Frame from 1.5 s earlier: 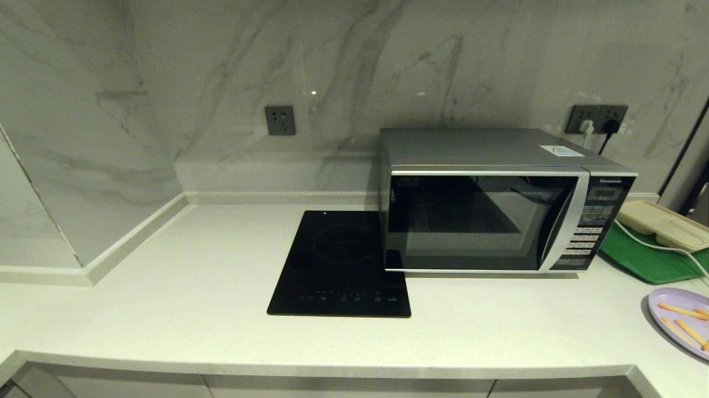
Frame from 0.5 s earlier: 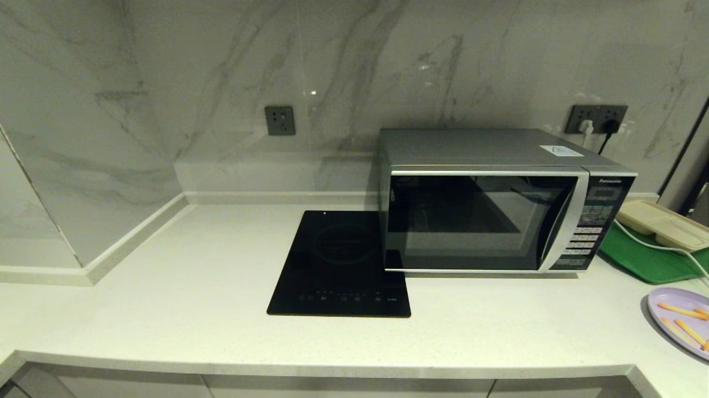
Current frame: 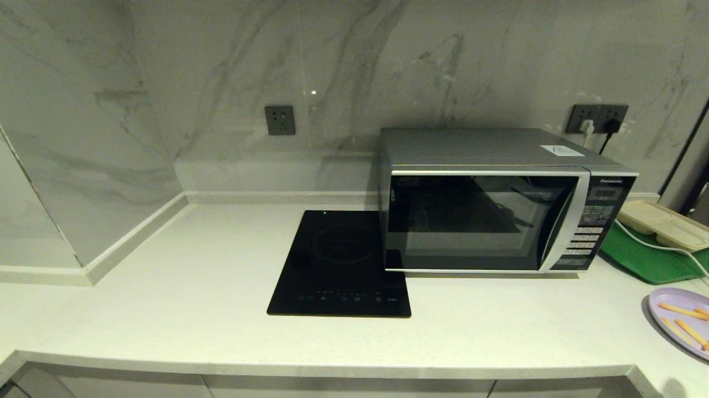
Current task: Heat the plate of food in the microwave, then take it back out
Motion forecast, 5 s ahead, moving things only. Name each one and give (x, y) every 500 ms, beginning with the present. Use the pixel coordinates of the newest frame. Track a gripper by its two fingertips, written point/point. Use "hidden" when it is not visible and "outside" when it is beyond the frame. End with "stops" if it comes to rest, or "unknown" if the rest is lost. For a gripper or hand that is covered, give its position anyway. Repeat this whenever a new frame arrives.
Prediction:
robot's right gripper: outside (695, 215)/(697, 215) (591, 231)/(593, 232) (581, 251)/(582, 251) (579, 245)/(581, 246) (565, 239)/(566, 239) (570, 235)/(572, 235) (575, 234)/(577, 234) (573, 250)/(574, 250) (563, 251)/(567, 251) (552, 235)/(591, 241)

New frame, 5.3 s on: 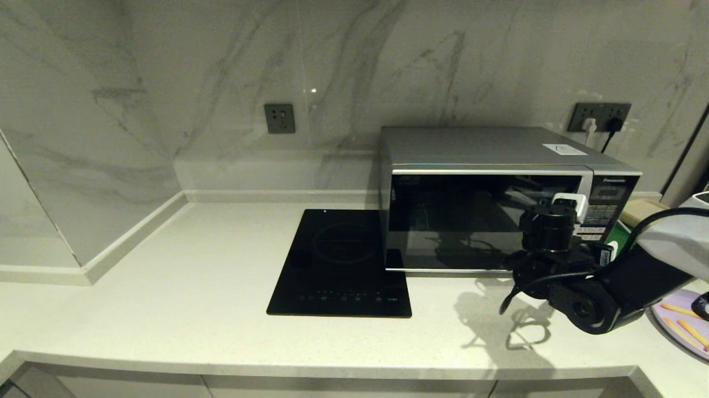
microwave door: (480, 221) (480, 221) (483, 221) (486, 220) (489, 220) (494, 224) (498, 228) stops
robot's right gripper: (547, 237)/(591, 246) (535, 248)/(582, 261) (523, 240)/(568, 255) (544, 233)/(588, 250) (554, 239)/(600, 260) (562, 244)/(611, 268) (552, 253)/(605, 275) (516, 286)/(566, 294) (563, 202)/(569, 203) (548, 174)/(549, 174) (554, 157)/(555, 157)

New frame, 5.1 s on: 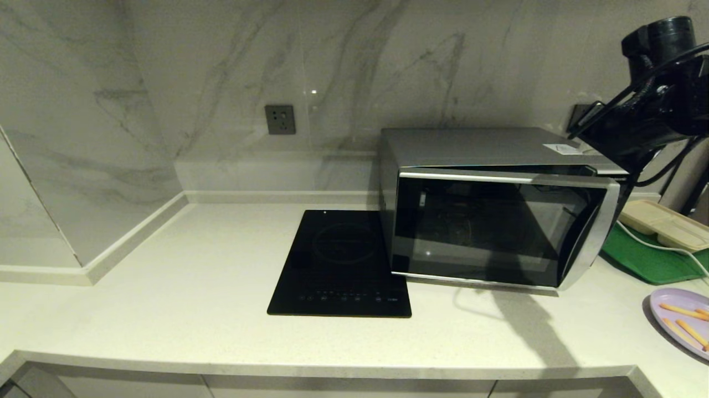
microwave door: (497, 229) (497, 229) (497, 229) (498, 229) (502, 232) (517, 252) (508, 285) (480, 301) (448, 306) (500, 293) (470, 301)
robot's right gripper: (564, 155)/(565, 155) (573, 172)/(574, 173) (566, 169)/(567, 170) (558, 170)/(559, 171) (559, 178)/(560, 179) (593, 204)/(595, 205) (607, 220)/(608, 221) (636, 246)/(637, 246) (681, 294)/(683, 295) (646, 323)/(647, 323) (548, 286)/(550, 286)

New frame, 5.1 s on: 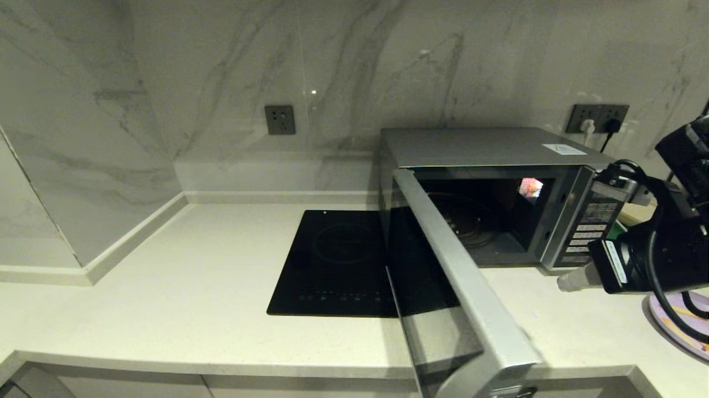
microwave door: (453, 306) (437, 304) (460, 306) (432, 304) (414, 302) stops
robot's right gripper: (544, 287)/(545, 287) (513, 292)/(514, 292) (475, 311)/(476, 311) (456, 322)/(458, 321) (455, 318)/(457, 317) (460, 313)/(462, 313) (600, 268)/(602, 268) (664, 310)/outside (696, 315)/outside outside outside

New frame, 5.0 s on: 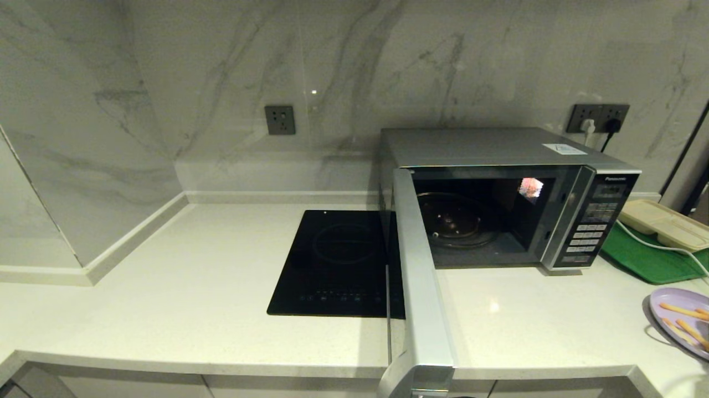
robot's right gripper: outside outside outside outside outside outside outside outside (704, 330)/outside (691, 335)/outside (691, 347)/outside

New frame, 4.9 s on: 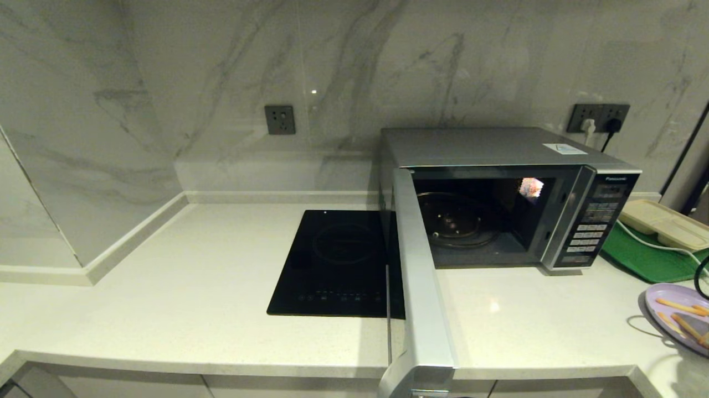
robot's right gripper: (689, 345)/outside (701, 350)/outside (706, 357)/outside (704, 361)/outside (704, 356)/outside (704, 337)/outside (700, 340)/outside (698, 350)/outside (699, 350)/outside outside outside

